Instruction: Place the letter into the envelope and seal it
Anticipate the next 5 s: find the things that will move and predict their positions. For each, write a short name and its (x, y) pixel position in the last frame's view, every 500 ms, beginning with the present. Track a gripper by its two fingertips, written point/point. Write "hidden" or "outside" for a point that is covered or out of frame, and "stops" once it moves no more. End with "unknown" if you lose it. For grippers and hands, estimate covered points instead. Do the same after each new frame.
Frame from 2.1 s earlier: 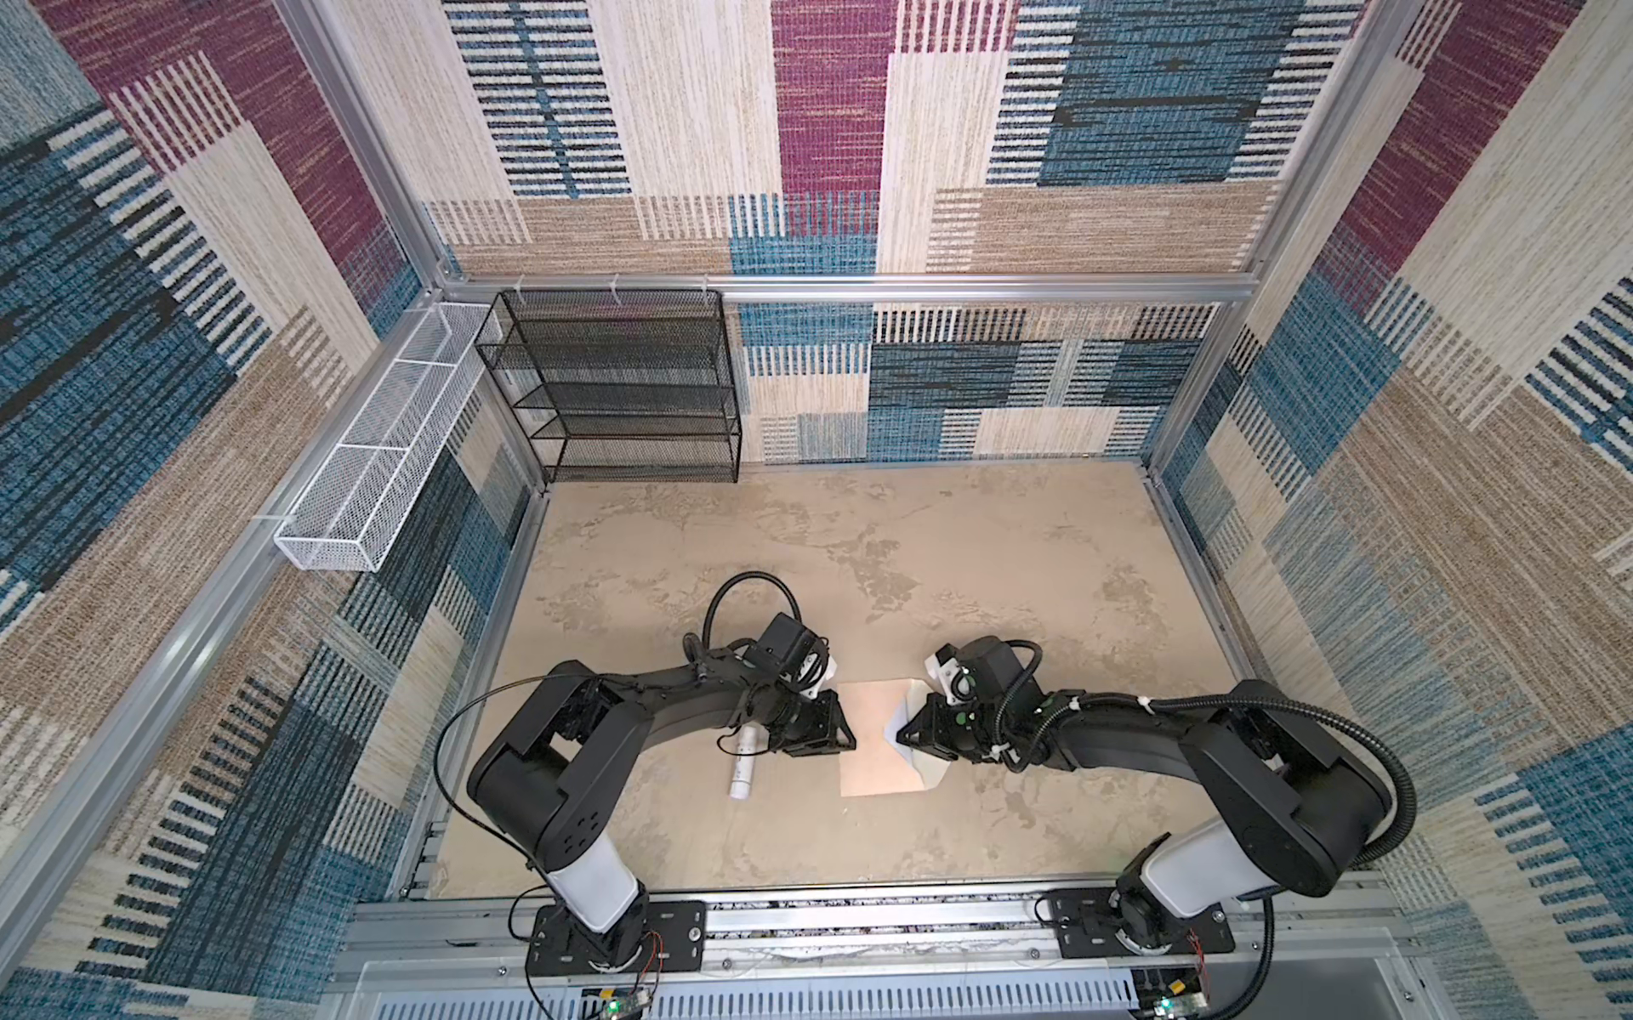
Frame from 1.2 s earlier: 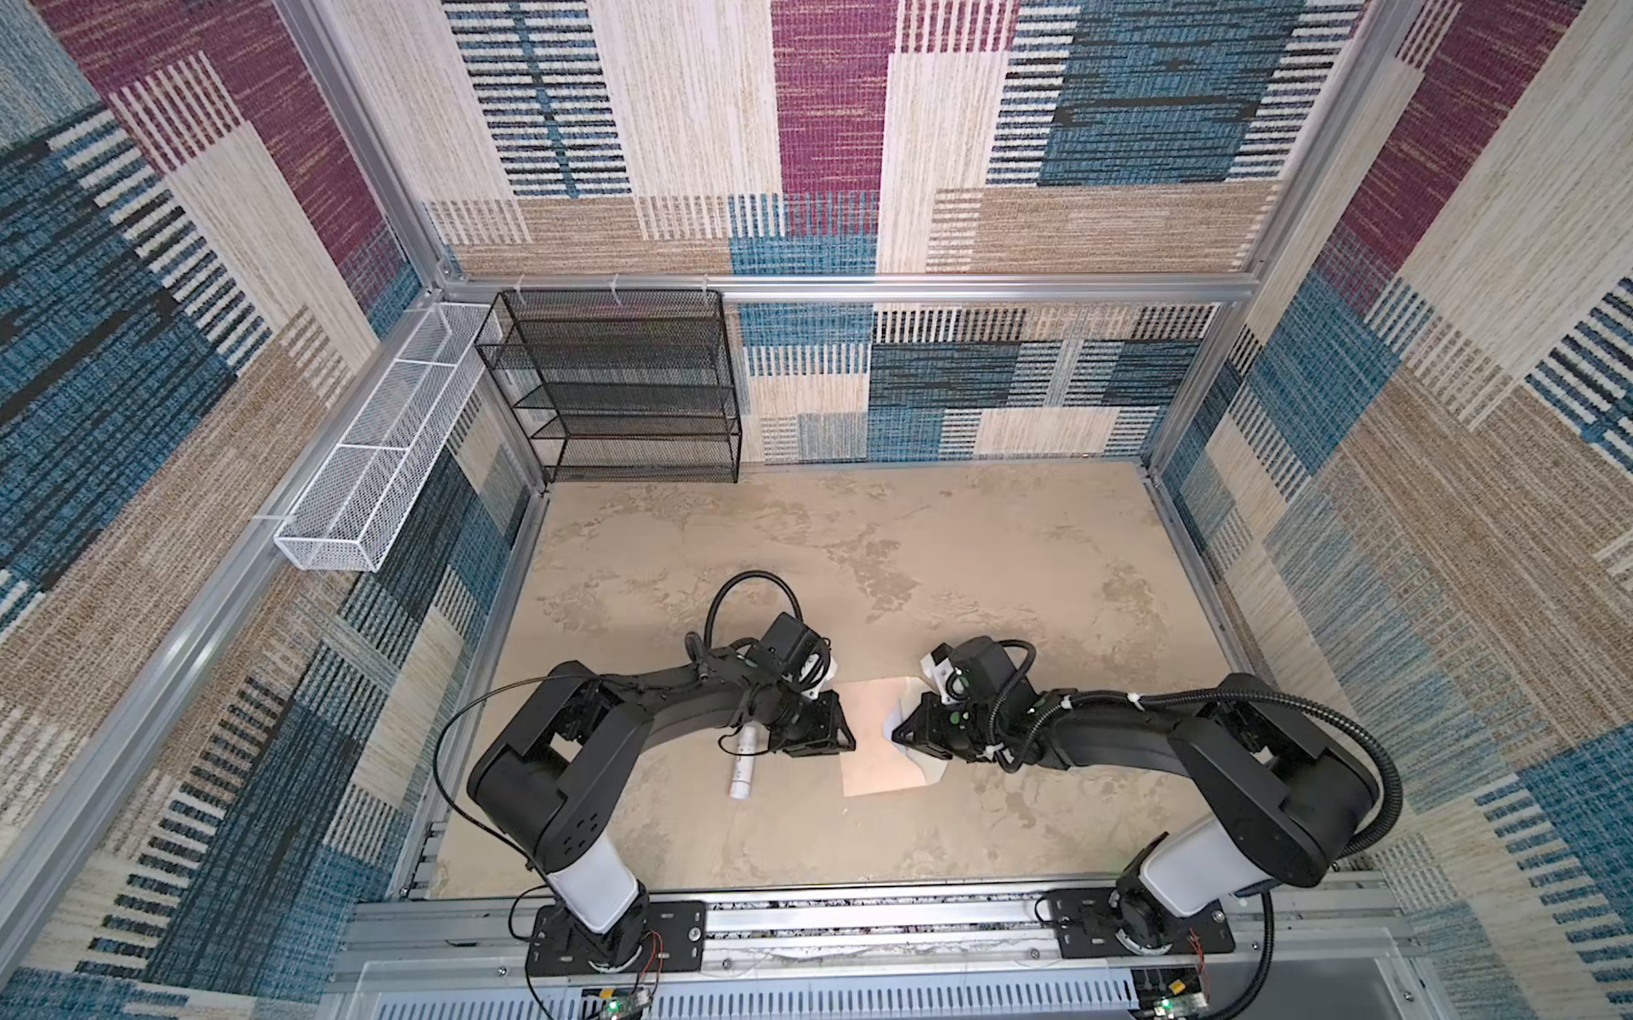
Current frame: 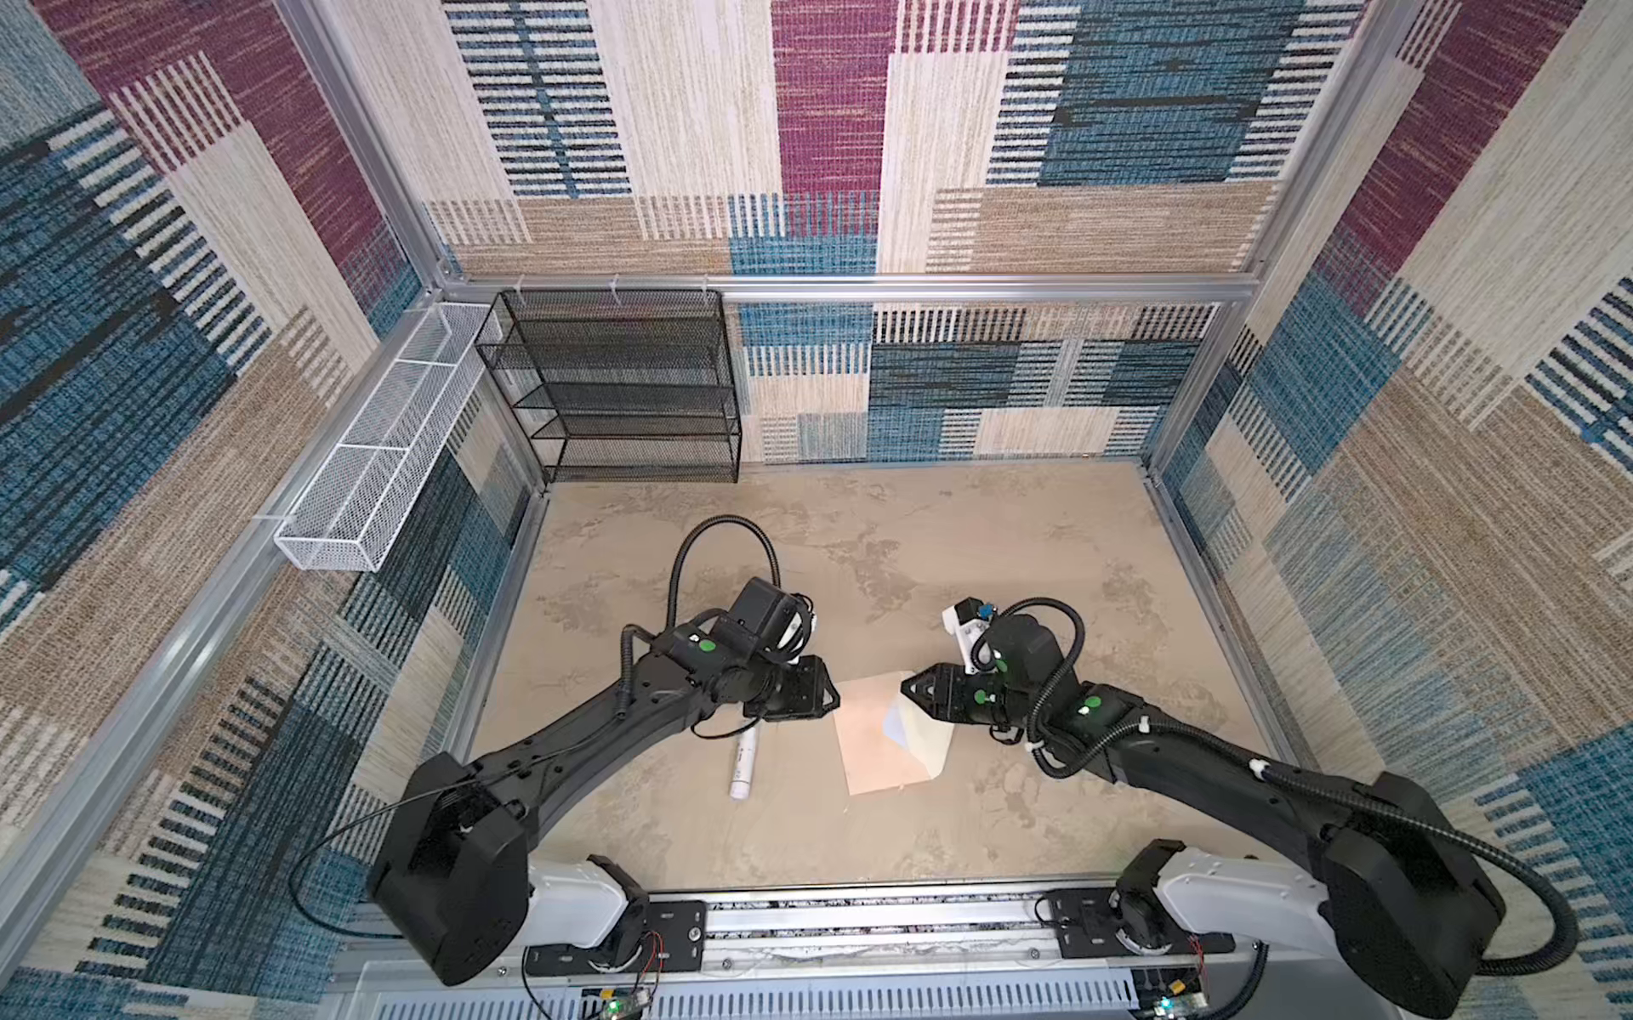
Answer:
white glue stick: (745, 760) (745, 760) (745, 760) (745, 760) (745, 760) (752, 738) (788, 674) (820, 672) (838, 665) (849, 661) (852, 660)
clear glue stick cap: (750, 729) hidden hidden hidden hidden hidden hidden (822, 641) (844, 634) (856, 632) (860, 632)
robot's left gripper: (816, 706)/(840, 704) (722, 734)/(764, 734) (714, 768)/(758, 767) (730, 767)/(756, 766) (729, 775)/(751, 775) (745, 756)/(761, 757) (782, 683)/(798, 687) (827, 668)/(841, 676) (847, 663)/(861, 671) stops
robot's right gripper: (902, 690)/(917, 692) (894, 706)/(905, 695) (856, 771)/(866, 747) (853, 774)/(864, 750) (852, 775)/(863, 751) (857, 748)/(875, 720) (854, 647)/(892, 625) (837, 632)/(872, 619) (837, 617)/(869, 610) (844, 615)/(867, 611) (851, 614)/(863, 612)

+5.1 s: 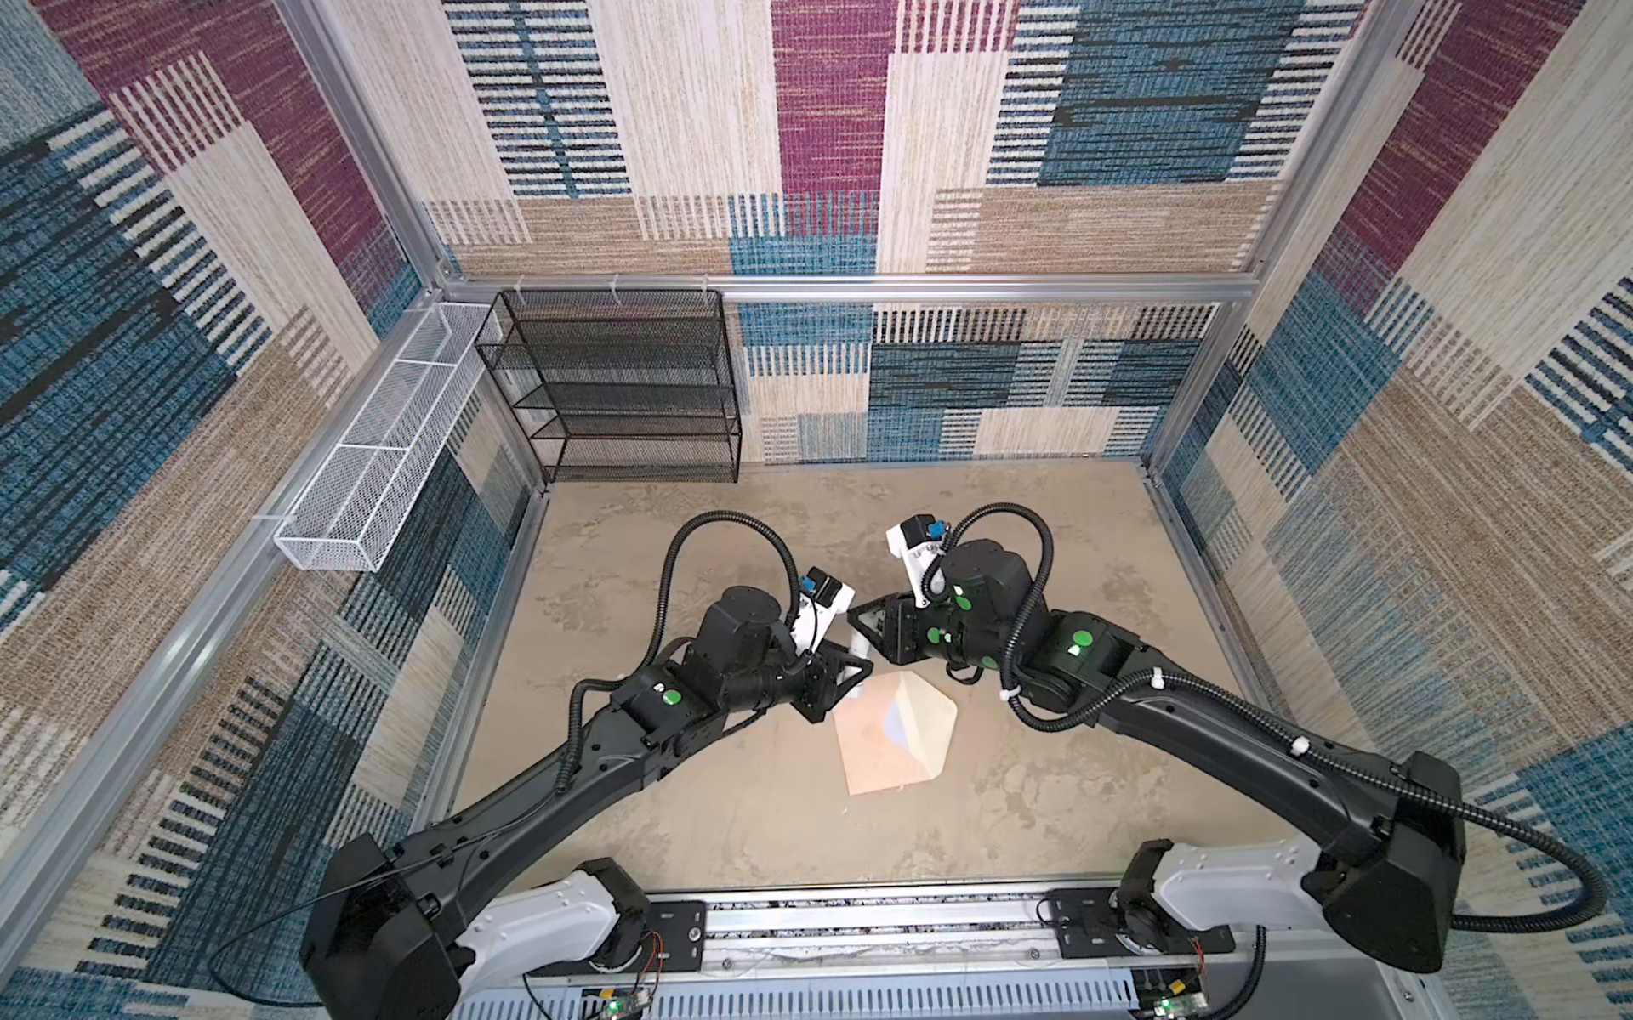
white glue stick: (852, 660) (856, 658) (861, 655) (866, 660) (859, 667) (847, 669) (837, 674) (834, 679) (831, 677) (827, 647) (853, 609)
clear glue stick cap: (860, 632) (865, 630) (871, 626) (882, 606) (917, 567) hidden hidden hidden hidden hidden hidden
robot's left gripper: (857, 658)/(870, 667) (862, 658)/(872, 665) (864, 653)/(876, 662) (872, 655)/(884, 664) (860, 674)/(872, 683) (849, 673)/(860, 684) (837, 679)/(849, 690) (834, 683)/(846, 694) (832, 684)/(844, 695) (825, 650)/(839, 658) (852, 607)/(865, 612)
robot's right gripper: (852, 614)/(864, 612) (857, 615)/(869, 613) (863, 609)/(876, 608) (876, 603)/(889, 603) (908, 559)/(921, 560) (966, 589)/(979, 592) (976, 611)/(989, 614) (976, 622)/(994, 627) (967, 611)/(1001, 621) (929, 592)/(963, 585) (869, 685)/(898, 656)

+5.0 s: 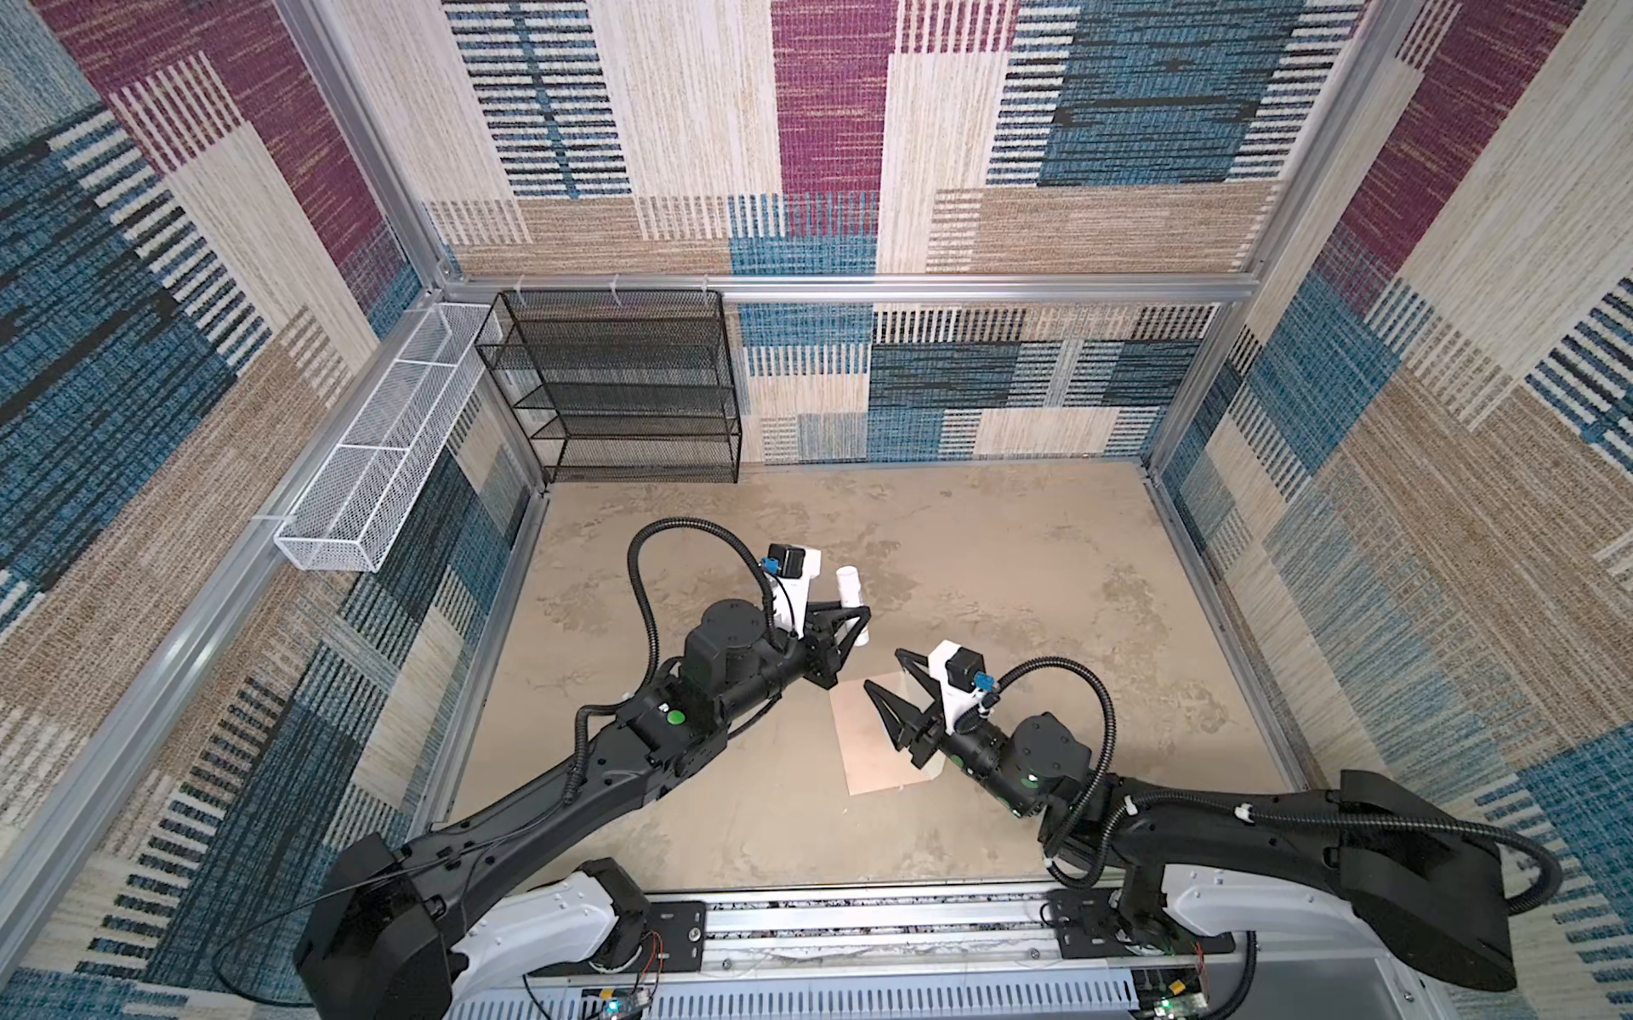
white glue stick: (855, 607) (862, 602) (865, 606) (867, 605) (870, 604) (866, 608) (869, 610) (875, 612) (873, 625) (842, 615) (811, 599)
robot's left gripper: (854, 607)/(867, 612) (862, 602)/(875, 607) (866, 610)/(878, 614) (870, 611)/(882, 615) (872, 607)/(888, 614) (870, 606)/(889, 615) (872, 602)/(885, 607) (879, 605)/(891, 611) (885, 617)/(894, 625) (852, 614)/(863, 621) (802, 585)/(817, 587)
robot's right gripper: (868, 682)/(898, 654) (852, 649)/(880, 629) (854, 637)/(875, 624) (857, 634)/(870, 626) (857, 634)/(871, 625) (856, 638)/(869, 628) (859, 640)/(872, 631) (861, 645)/(874, 635) (857, 661)/(867, 649) (849, 702)/(875, 655) (825, 668)/(866, 635)

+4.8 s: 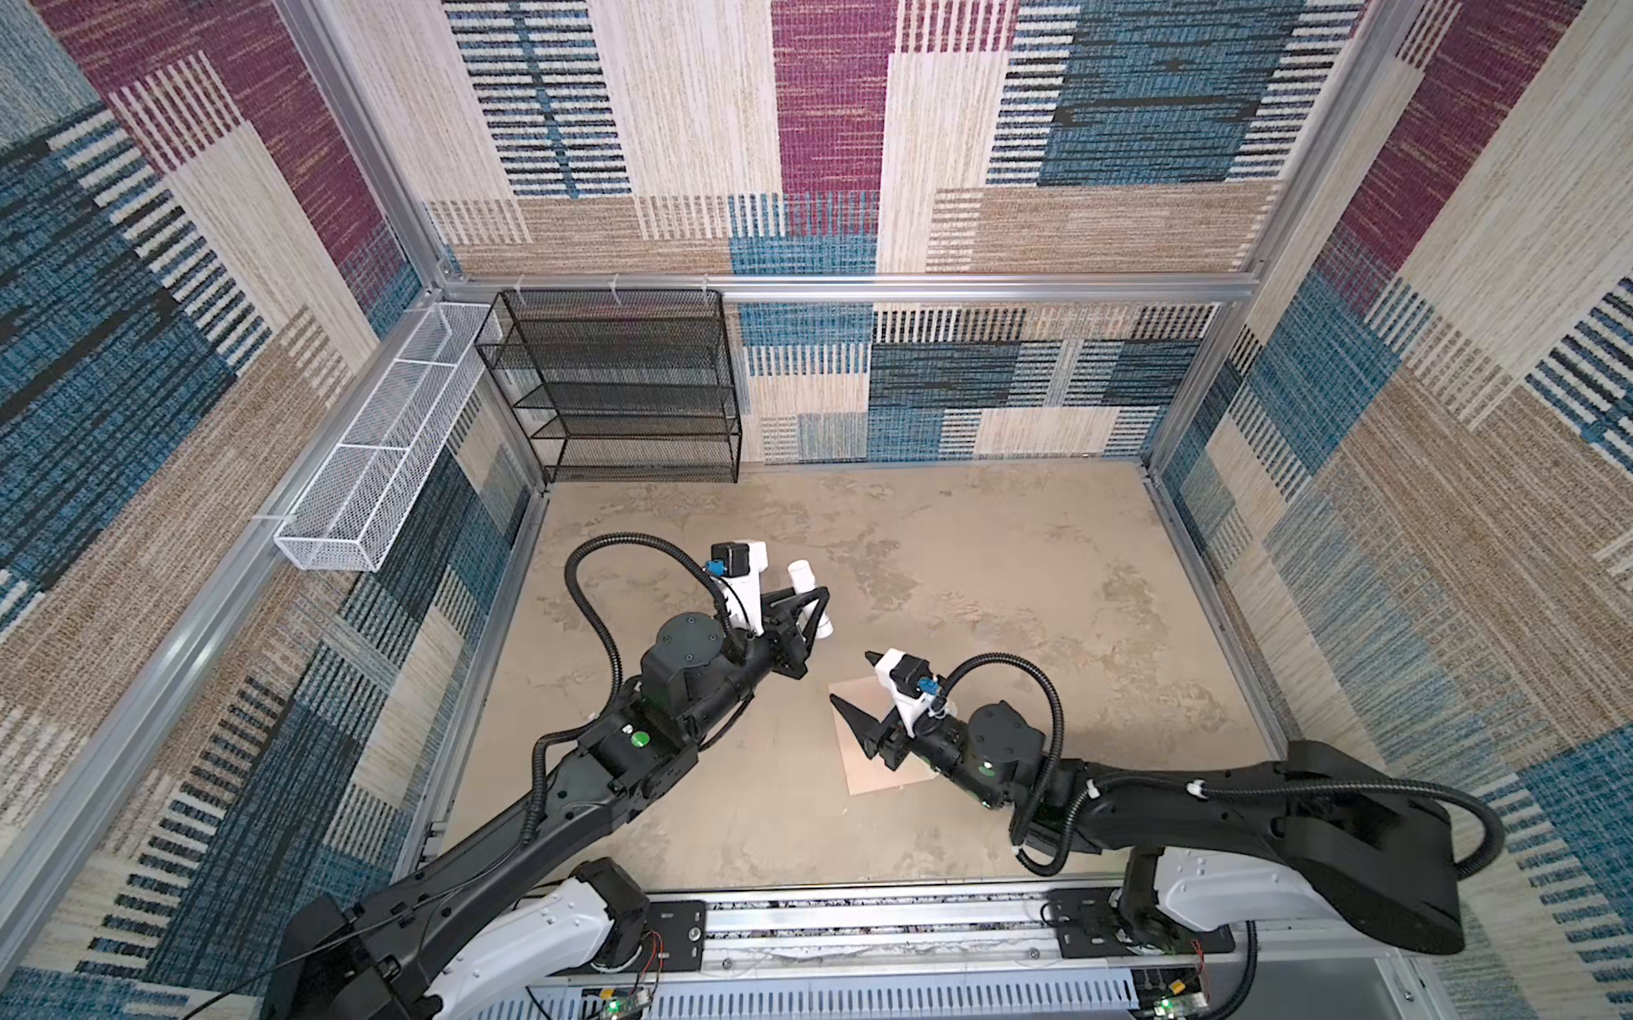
white glue stick: (811, 599) (810, 598) (808, 597) (808, 596) (820, 595) (840, 615) (858, 653) (813, 620) (803, 606) stops
robot's left gripper: (811, 589)/(826, 592) (800, 587)/(816, 586) (802, 588)/(818, 588) (803, 588)/(819, 587) (820, 584)/(835, 586) (849, 603)/(859, 610) (869, 648)/(874, 661) (821, 612)/(833, 620) (794, 592)/(810, 592) stops
robot's right gripper: (834, 695)/(869, 656) (805, 638)/(846, 611) (801, 628)/(830, 610) (806, 625)/(822, 614) (816, 626)/(831, 614) (835, 653)/(847, 638) (852, 704)/(854, 688) (845, 706)/(864, 659) (812, 657)/(848, 625) (799, 626)/(825, 606) (798, 628)/(818, 613)

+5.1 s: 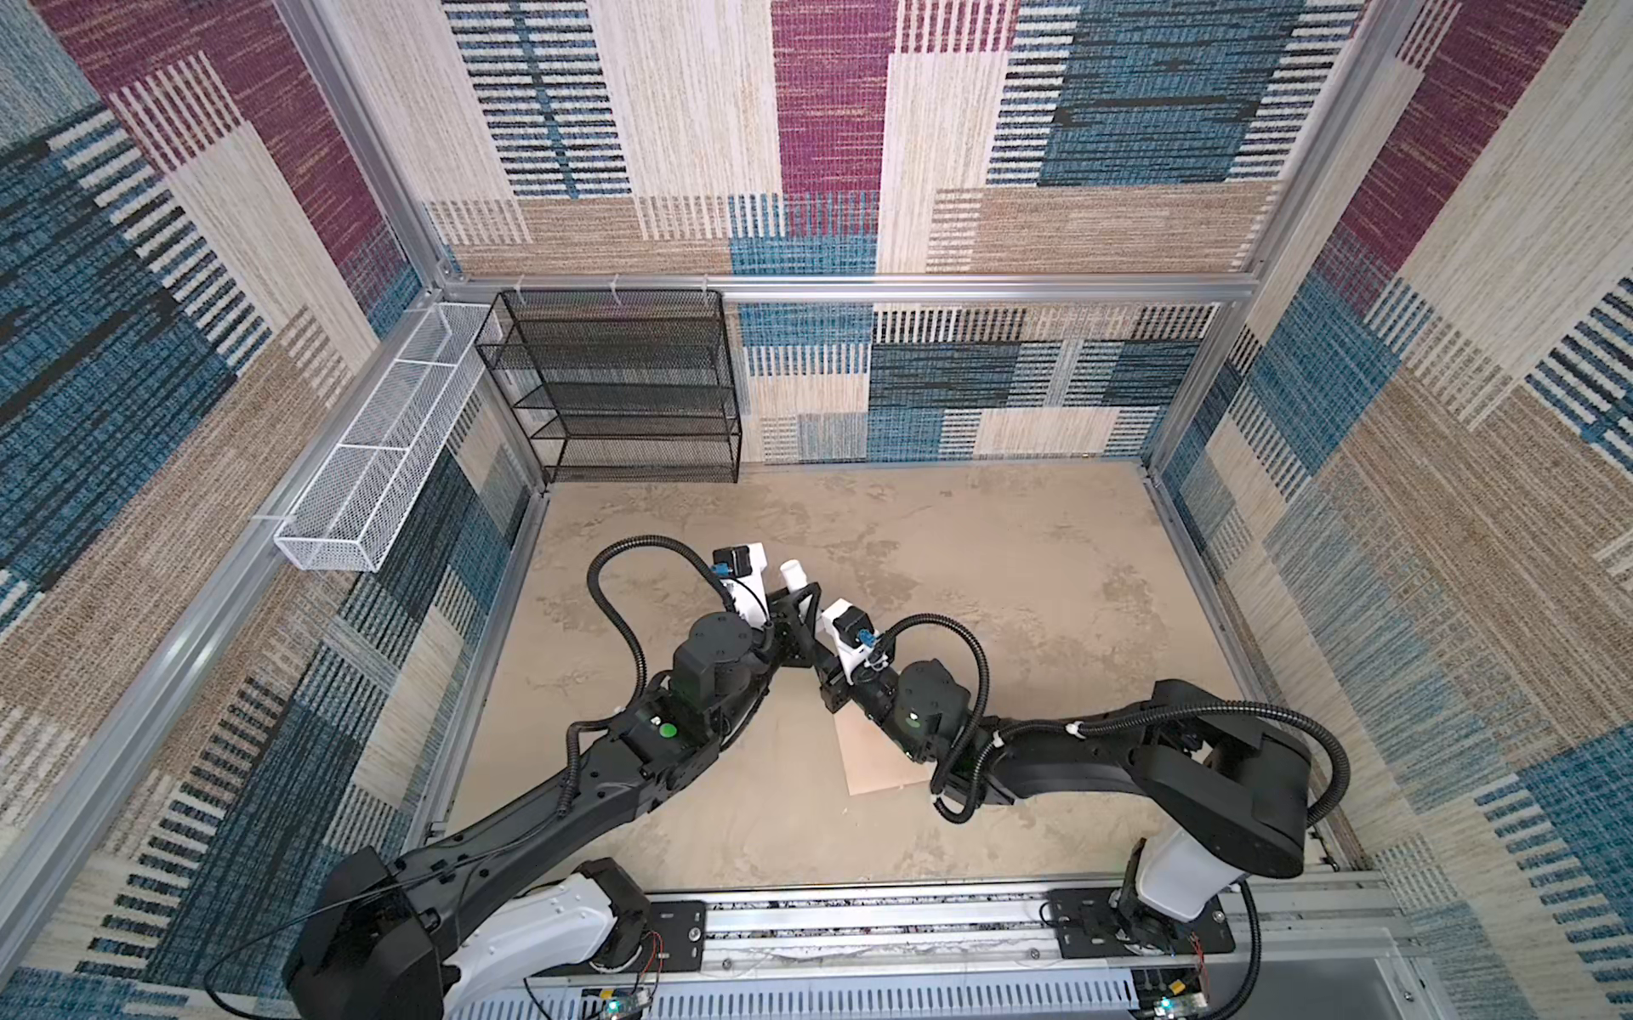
white glue stick: (806, 597) (806, 598) (810, 597) (825, 598) (837, 610) (816, 605) (794, 590) (792, 586) (793, 584) (802, 586) (815, 607)
robot's left gripper: (801, 588)/(817, 588) (803, 590)/(819, 589) (803, 589)/(819, 589) (829, 582)/(840, 587) (858, 613)/(864, 625) (806, 584)/(818, 589) (789, 578)/(804, 578) (789, 575)/(804, 575) (790, 575)/(805, 574) (797, 575)/(811, 575) (816, 588)/(827, 593)
robot's right gripper: (799, 628)/(817, 613) (800, 623)/(815, 611) (801, 625)/(815, 614) (815, 629)/(826, 615) (827, 668)/(829, 651) (827, 698)/(846, 655) (792, 641)/(831, 608) (790, 616)/(817, 596) (792, 613)/(806, 603) (798, 618)/(812, 606) (806, 639)/(816, 625)

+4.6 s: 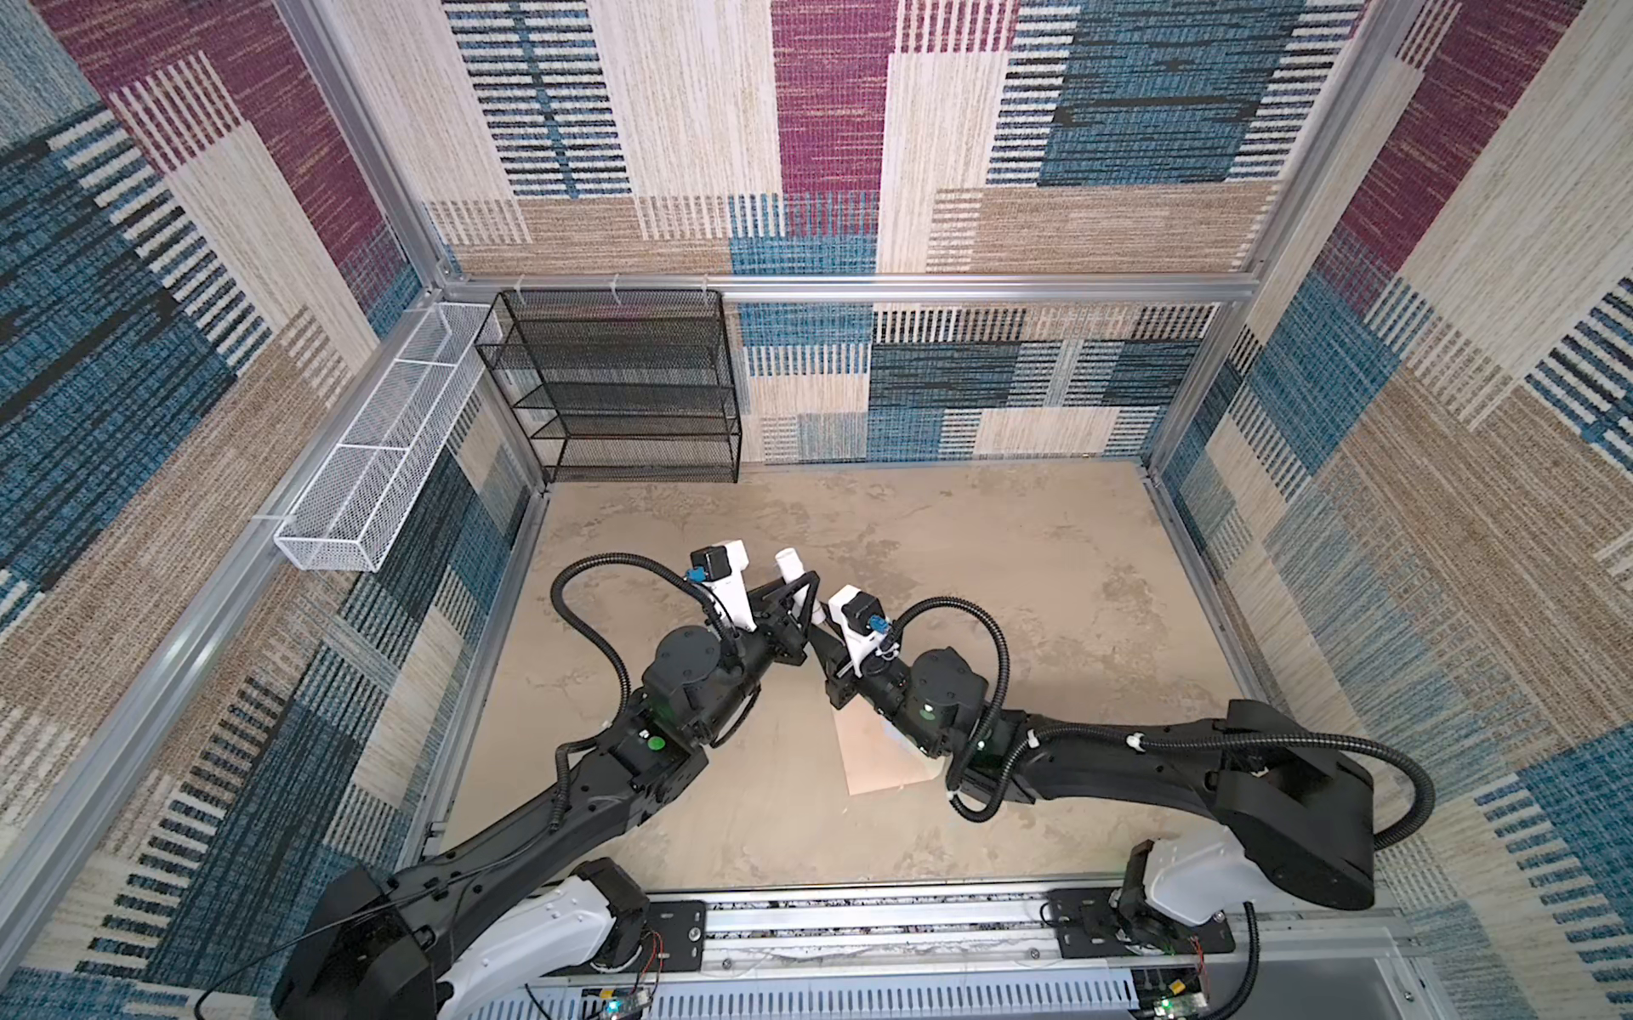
white glue stick: (804, 586) (818, 612) (833, 650) (807, 624) (792, 591) (798, 580) (801, 579) (807, 582) (830, 607) (845, 632) (823, 624)
robot's left gripper: (800, 575)/(814, 576) (821, 592)/(831, 599) (848, 644)/(852, 656) (820, 619)/(829, 627) (787, 578)/(800, 579) (799, 568)/(813, 568) (800, 568)/(814, 568) (807, 568)/(821, 568) (837, 580)/(848, 587) (863, 634)/(866, 647) (831, 607)/(840, 615)
robot's right gripper: (799, 620)/(813, 608) (810, 646)/(819, 632) (832, 704)/(832, 689) (833, 718)/(837, 667) (802, 671)/(836, 632) (792, 618)/(820, 597) (800, 610)/(815, 599) (805, 610)/(820, 600) (823, 630)/(833, 618) (848, 693)/(849, 677) (834, 709)/(843, 669)

